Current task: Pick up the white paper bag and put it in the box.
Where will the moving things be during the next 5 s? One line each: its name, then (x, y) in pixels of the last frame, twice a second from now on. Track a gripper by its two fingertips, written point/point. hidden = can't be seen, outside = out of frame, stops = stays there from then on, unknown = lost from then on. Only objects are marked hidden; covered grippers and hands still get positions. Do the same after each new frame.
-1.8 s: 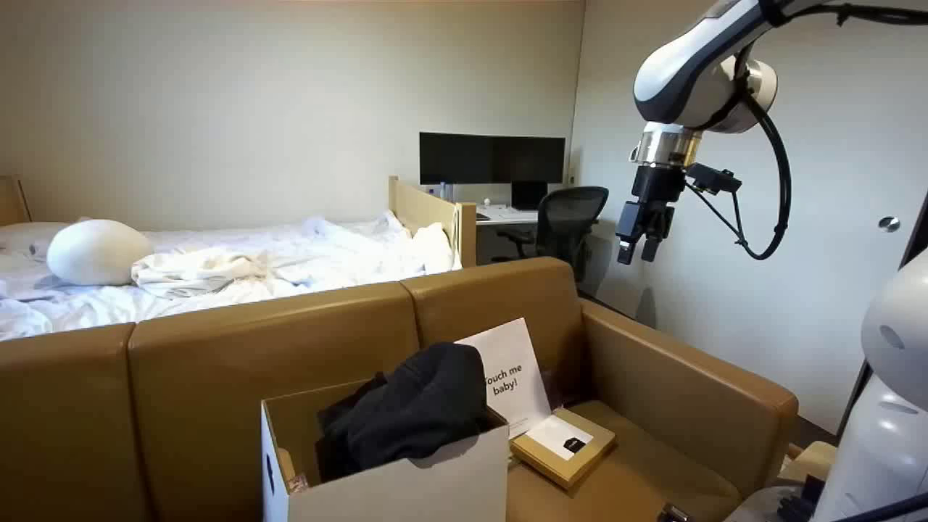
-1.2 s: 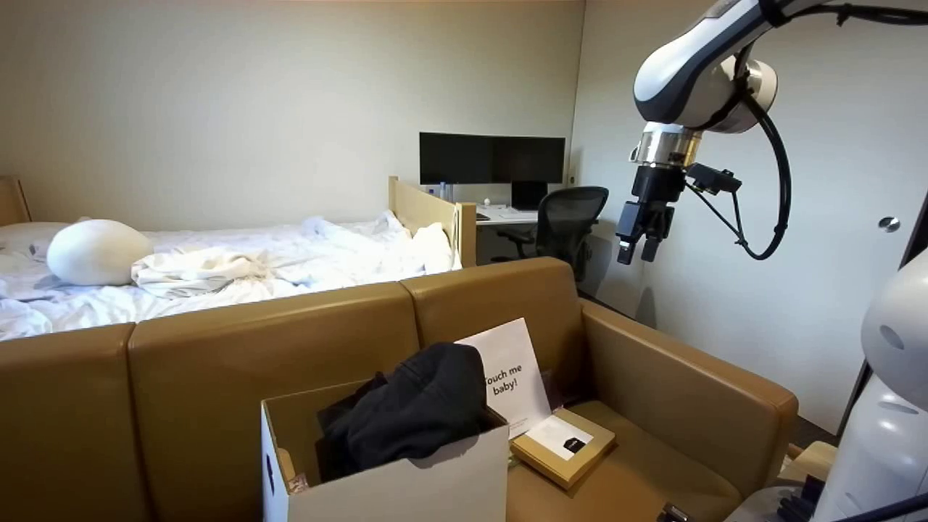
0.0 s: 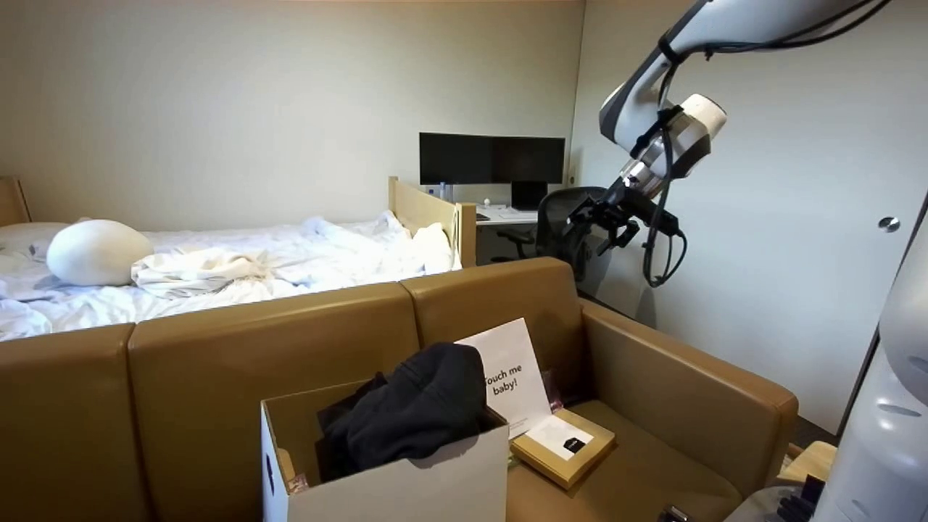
gripper: (596, 253)/(566, 236) (569, 268)/(539, 252) (565, 267)/(535, 252) (510, 270)/(478, 264) (510, 289)/(479, 281) (517, 315)/(488, 304) (522, 335)/(496, 322) (524, 337)/(498, 324) (525, 341)/(499, 328) (541, 354)/(515, 341) (535, 351)/(517, 345)

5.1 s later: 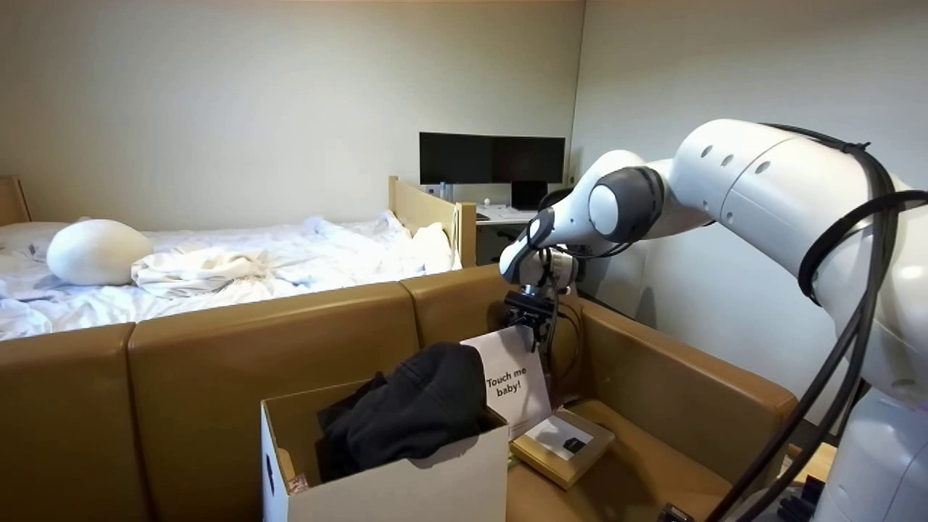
white paper bag: (505, 384) (507, 382) (510, 379) (522, 375) (533, 357) (520, 353) (510, 420) (504, 445) stops
gripper: (533, 351)/(517, 345) (526, 349)/(523, 348) (524, 346)/(521, 345) (520, 327)/(517, 326) (526, 288)/(524, 288) (515, 231)/(512, 231) (474, 181)/(472, 182) (505, 196)/(502, 196) (559, 236)/(539, 236) (580, 295)/(551, 295) (568, 358)/(544, 365)

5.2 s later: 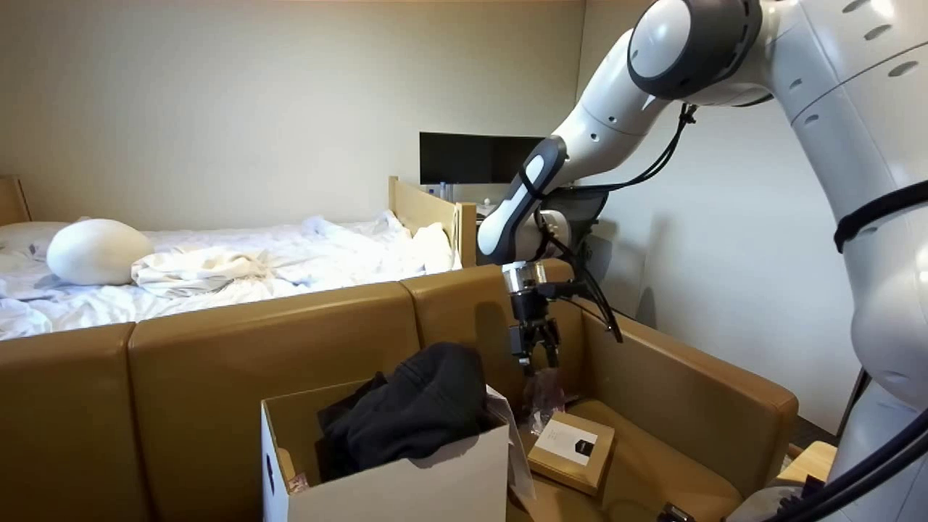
white paper bag: (502, 444) (502, 444) (502, 444) (502, 443) (504, 438) (512, 427) (512, 425) (509, 427) (504, 431) (506, 425) (514, 410)
gripper: (555, 367)/(532, 376) (553, 383)/(532, 391) (536, 396)/(515, 406) (508, 394)/(482, 404) (505, 390)/(475, 397) (520, 377)/(488, 380) (519, 388)/(487, 389) (505, 390)/(478, 394) (508, 388)/(496, 390) (503, 403)/(498, 403) (517, 392)/(513, 392)

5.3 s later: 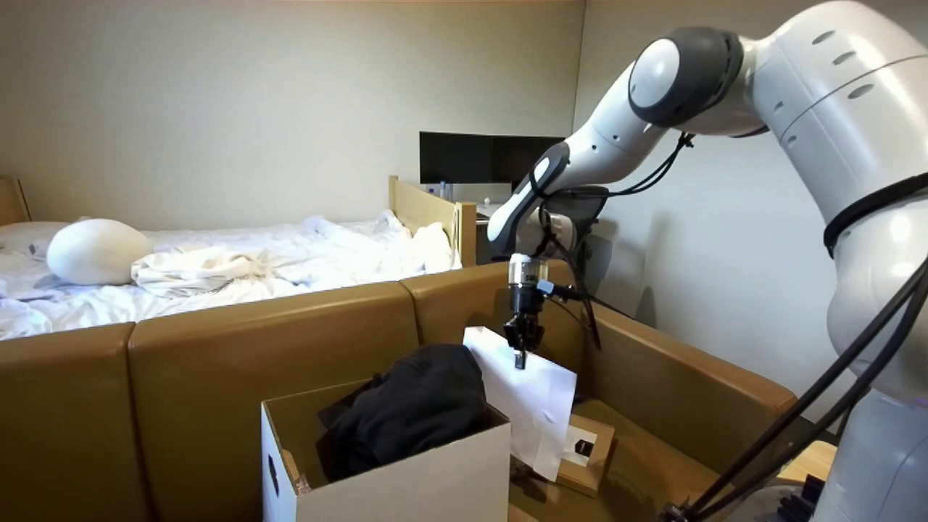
white paper bag: (518, 402) (491, 358) (464, 314) (440, 289) (424, 330) (389, 345) (368, 360) (370, 378) (382, 395) (385, 409) (386, 421)
gripper: (525, 370)/(521, 370) (528, 320)/(524, 320) (494, 267)/(489, 269) (453, 265)/(448, 268) (439, 312)/(436, 317) (407, 317)/(405, 322) (389, 327)/(387, 331) (388, 340)/(386, 343) (401, 364)/(399, 367) (408, 375)/(405, 378) (414, 382)/(411, 384)

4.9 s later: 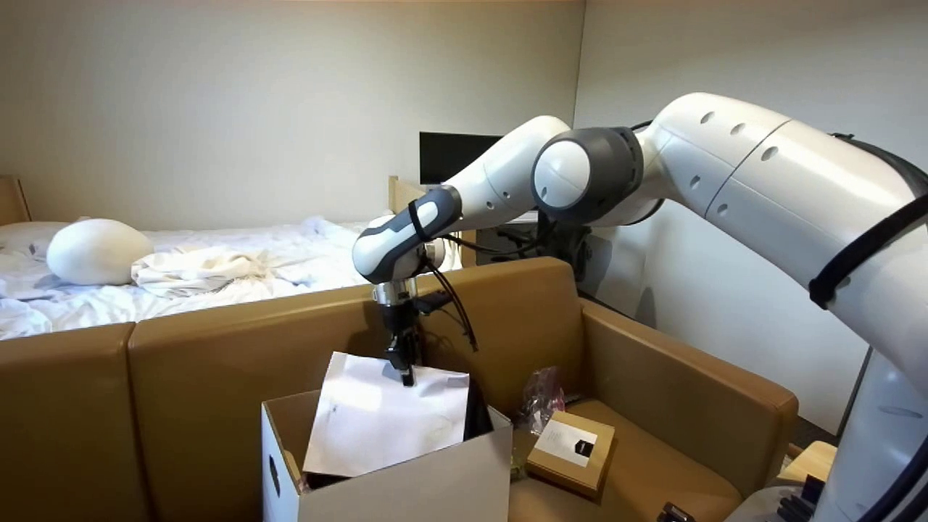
white paper bag: (387, 419) (382, 425) (377, 436) (374, 444) (366, 429) stops
gripper: (414, 381)/(411, 384) (404, 385)/(401, 388) (396, 404)/(394, 407) (397, 422)/(395, 425) (381, 405)/(373, 416) (377, 390)/(361, 415) (367, 336)/(341, 361) (441, 243)/(409, 256) (571, 195)/(539, 207) (615, 199)/(581, 211) (613, 208)/(580, 220)

